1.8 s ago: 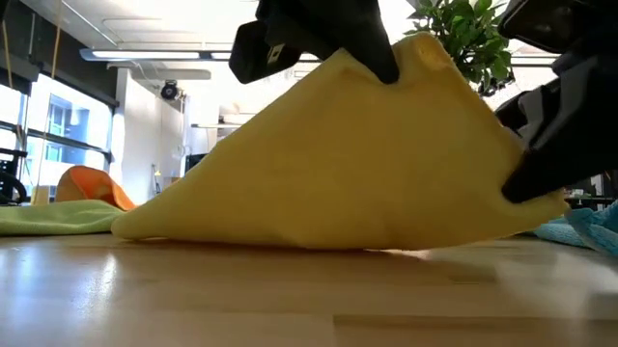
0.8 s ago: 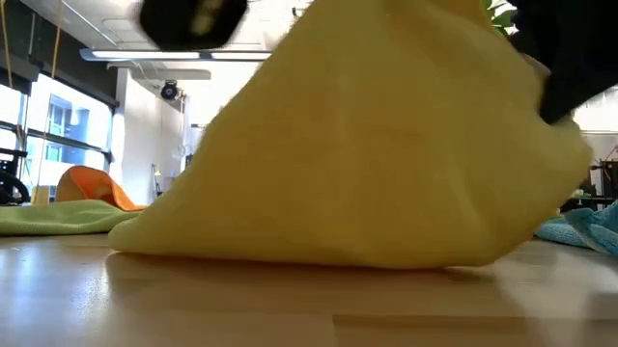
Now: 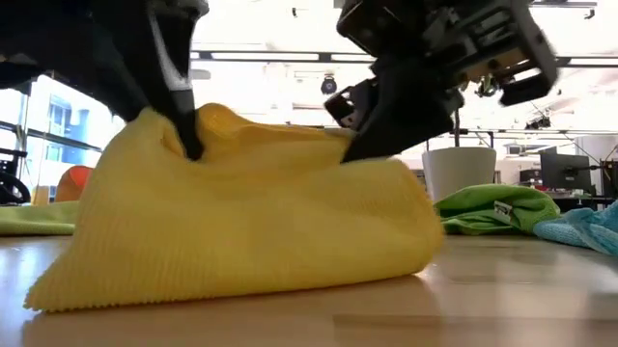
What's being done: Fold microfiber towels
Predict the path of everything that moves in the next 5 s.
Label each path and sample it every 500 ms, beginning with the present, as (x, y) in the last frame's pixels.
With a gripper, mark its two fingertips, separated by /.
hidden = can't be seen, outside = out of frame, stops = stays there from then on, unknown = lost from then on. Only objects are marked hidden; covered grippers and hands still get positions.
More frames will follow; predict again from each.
yellow microfiber towel: (237, 218) (222, 233) (234, 230) (247, 241) (253, 240) (282, 235) (311, 230) (317, 229) (312, 230) (288, 230) (265, 228)
robot's left gripper: (183, 169)/(183, 169) (174, 204)/(174, 204) (163, 206)/(174, 205) (142, 208)/(189, 208) (153, 66)/(186, 45) outside outside outside outside outside outside
robot's right gripper: (343, 174)/(343, 174) (307, 204)/(307, 204) (301, 201)/(301, 200) (319, 156)/(315, 151) (319, 154)/(318, 172) (334, 242)/(336, 246) (371, 215)/(370, 215) (373, 189)/(380, 201) (372, 194)/(382, 212) (341, 219)/(357, 242) (316, 250)/(322, 254)

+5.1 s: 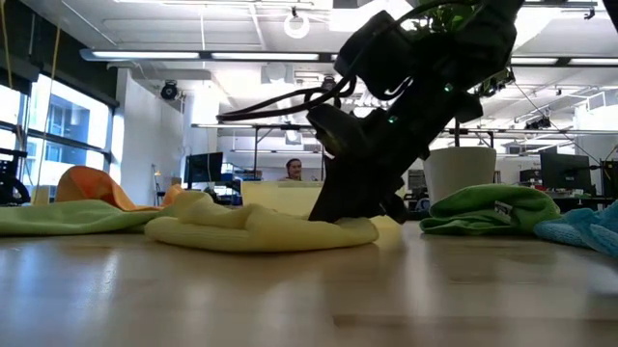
yellow microfiber towel: (261, 227) (270, 222) (302, 200) (333, 178) (309, 167) (302, 169) (302, 180) (311, 200) (319, 206) (324, 215) (324, 220)
robot's right gripper: (316, 253)/(318, 254) (309, 210)/(309, 210) (315, 158)/(315, 158) (333, 157)/(333, 157) (319, 136)/(319, 136) (313, 145)/(313, 145) (309, 144)/(311, 144) (319, 172)/(321, 173) (330, 179)/(335, 179) (350, 168)/(362, 168) (415, 144)/(419, 139)

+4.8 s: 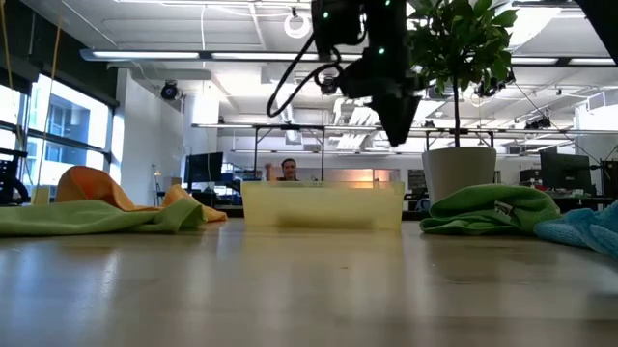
robot's right gripper: (396, 146)/(402, 143) (469, 147)/(469, 141) outside outside outside outside outside outside outside outside outside

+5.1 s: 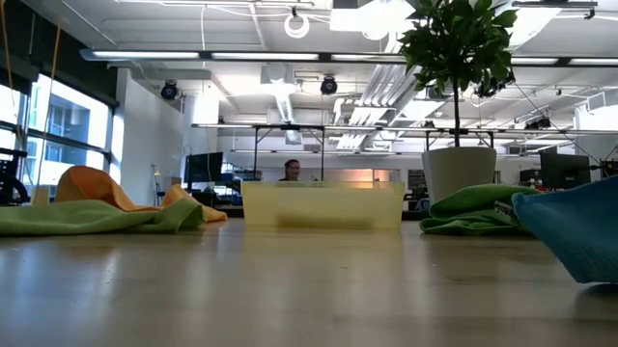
blue microfiber towel: (585, 226) (579, 187) (593, 154) (579, 137) (565, 120) (512, 111) (427, 115) (351, 109) (344, 100) (322, 93) (315, 116)
robot's left gripper: outside outside (579, 64)/outside (593, 143)/outside (591, 51)/(592, 49) outside outside outside outside outside outside
robot's right gripper: outside outside outside outside outside outside outside outside outside outside (502, 35)/(502, 35)

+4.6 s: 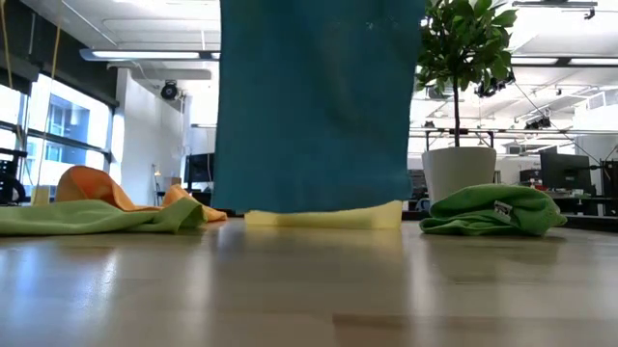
blue microfiber towel: (316, 92) (315, 122) (314, 153) (314, 183) (330, 209) (319, 226) (320, 231) (327, 238) stops
robot's left gripper: outside outside outside (250, 98)/(250, 98) (236, 157)/(236, 157) (215, 185)/(215, 185) (226, 185)/(226, 186) (230, 185)/(228, 187) (220, 185)/(219, 186) (220, 161)/(219, 160) (218, 214)/(218, 214)
robot's right gripper: outside (550, 35)/(550, 35) outside (481, 144)/(481, 144) (451, 188)/(451, 187) (435, 205)/(425, 201) (431, 207)/(422, 204) (436, 233)/(429, 230) (435, 219)/(431, 213) (438, 153)/(441, 156) (427, 167)/(433, 176)

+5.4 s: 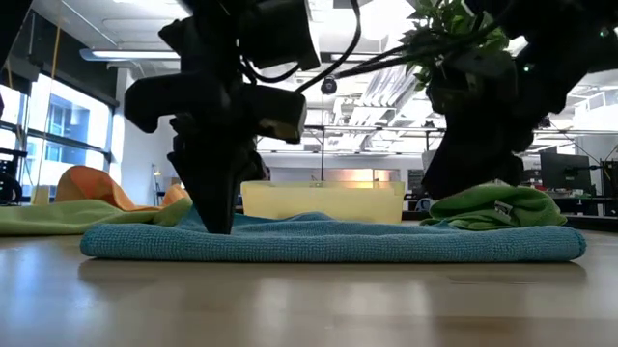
blue microfiber towel: (330, 238) (360, 238) (375, 238) (406, 238) (406, 238) (406, 238) (406, 238) (404, 239) stops
robot's left gripper: (217, 252)/(217, 252) (254, 248)/(254, 248) (273, 201)/(273, 201) (237, 201)/(237, 201) (191, 233)/(191, 233) (226, 226)/(226, 226) (247, 246)/(247, 246) (224, 262)/(224, 262) (223, 264)/(223, 264) stops
robot's right gripper: (423, 189)/(429, 198) (416, 231)/(421, 239) (434, 237)/(439, 243) (450, 222)/(460, 231) (492, 190)/(505, 203) (519, 204)/(534, 217) (510, 212)/(533, 226) (504, 216)/(527, 222) (476, 219)/(508, 224) (474, 247)/(507, 249) (478, 249)/(507, 251)

